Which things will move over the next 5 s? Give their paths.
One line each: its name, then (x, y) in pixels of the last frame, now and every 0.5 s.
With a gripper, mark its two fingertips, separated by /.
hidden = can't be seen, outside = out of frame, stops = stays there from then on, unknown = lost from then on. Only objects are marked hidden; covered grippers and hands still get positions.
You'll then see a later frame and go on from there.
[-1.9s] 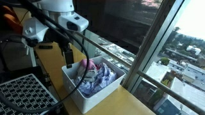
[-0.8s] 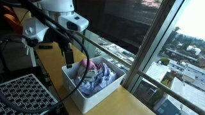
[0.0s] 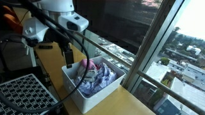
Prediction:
lavender patterned garment: (97, 80) (97, 80) (97, 80) (97, 80) (97, 81) (97, 81) (97, 82) (97, 83) (97, 82) (98, 78) (96, 62)
gripper: (70, 67)/(65, 56) (70, 67)/(65, 56) (81, 59)/(74, 50) (101, 58)/(93, 50) (101, 70)/(94, 63) (104, 83)/(96, 76) (105, 86)/(97, 79) (99, 88)/(91, 82) (97, 86)/(94, 83) (103, 73)/(103, 72) (111, 42)/(110, 41)

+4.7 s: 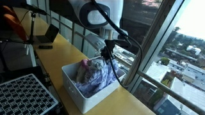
lavender patterned garment: (99, 76) (95, 55) (91, 35) (82, 22) (73, 39) (68, 55) (66, 60) (66, 62) (65, 64) stops
bright pink garment: (90, 68) (93, 70) (96, 73) (97, 75) (97, 75) (97, 75) (97, 75) (97, 75) (97, 75) (98, 76) (98, 78)
gripper: (106, 65)/(105, 64) (113, 29)/(112, 29) (103, 2)/(101, 2) outside (74, 26)/(73, 26) (69, 45)/(68, 44) (72, 47)/(67, 44) (90, 47)/(83, 42) (100, 57)/(93, 51) (99, 70)/(92, 63) (97, 81)/(91, 74)

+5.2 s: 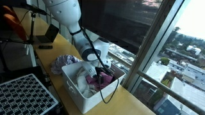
bright pink garment: (99, 78) (100, 78) (102, 78) (107, 68) (111, 46) (95, 39) (80, 35) (74, 47) (73, 56) stops
light grey cloth: (83, 80) (84, 81) (85, 81) (90, 77) (96, 63) (83, 55) (72, 49) (65, 55) (62, 59) stops
dark blue cloth: (108, 75) (109, 77) (111, 80) (111, 78) (109, 69) (97, 62) (86, 56) (80, 59) (81, 61) (81, 61) hidden
pale peach garment: (95, 87) (97, 87) (98, 87) (99, 86) (98, 84) (98, 83) stops
gripper: (97, 84)/(91, 76) (96, 84)/(92, 78) (96, 80)/(95, 79) (101, 72)/(101, 72) (106, 51)/(106, 51) (92, 34)/(92, 34) (76, 39)/(76, 39) (70, 50)/(70, 50) (69, 59)/(69, 59) (70, 61)/(67, 59) (78, 54)/(71, 50)

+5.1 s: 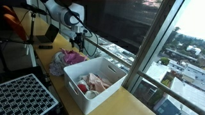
pale peach garment: (97, 83) (97, 83) (97, 83) (98, 83) (98, 84) (98, 84) (98, 84) (99, 82) (102, 70) (99, 51) (88, 48)
gripper: (80, 52)/(74, 47) (92, 50)/(85, 46) (106, 61)/(98, 56) (103, 73)/(96, 67) (98, 84)/(91, 78) (97, 90)/(90, 83) (96, 89)/(93, 86) (98, 82)/(98, 82) (102, 66)/(102, 66) (98, 41)/(98, 41) (82, 35)/(82, 35)

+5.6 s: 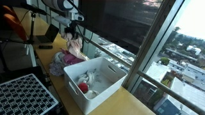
pale peach garment: (74, 44) (73, 51) (72, 56) stops
red plush radish with green leaves: (83, 88) (83, 88) (83, 88) (83, 88) (83, 88) (83, 88) (83, 88) (83, 88) (85, 85) (88, 81) (91, 77)
off-white cloth: (88, 84) (88, 84) (88, 84) (88, 84) (88, 84) (88, 84) (88, 84) (88, 85) (89, 84) (91, 82) (92, 81)
gripper: (72, 40)/(72, 40) (72, 49)/(71, 48) (69, 58)/(64, 55) (81, 54)/(74, 49) (99, 54)/(91, 48) (107, 74)/(98, 65) (93, 81)/(86, 72) (80, 94)/(74, 85) (76, 96)/(71, 89) (78, 88)/(76, 85) (84, 81)/(84, 81)

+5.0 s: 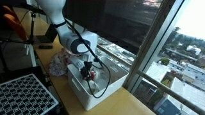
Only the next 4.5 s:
lavender patterned garment: (62, 67) (62, 67) (62, 67) (62, 67) (63, 68) (65, 68) (67, 67) stops
light grey cloth: (60, 60) (60, 60) (60, 60) (60, 61) (61, 61) (64, 62) stops
pale peach garment: (73, 54) (73, 54) (73, 55) (74, 55) (75, 56) (79, 56) stops
red plush radish with green leaves: (91, 77) (96, 56) (95, 45) (83, 50) (71, 55) (71, 58) (77, 56) (78, 54) (68, 62) (56, 72)
gripper: (84, 81)/(84, 81) (94, 62)/(94, 61) (88, 35)/(87, 35) (68, 43)/(68, 43) (58, 60)/(57, 60) (66, 66)/(63, 64) (75, 66)/(69, 61) (81, 55)/(74, 51) (88, 54)/(80, 49) (105, 59)/(96, 53)

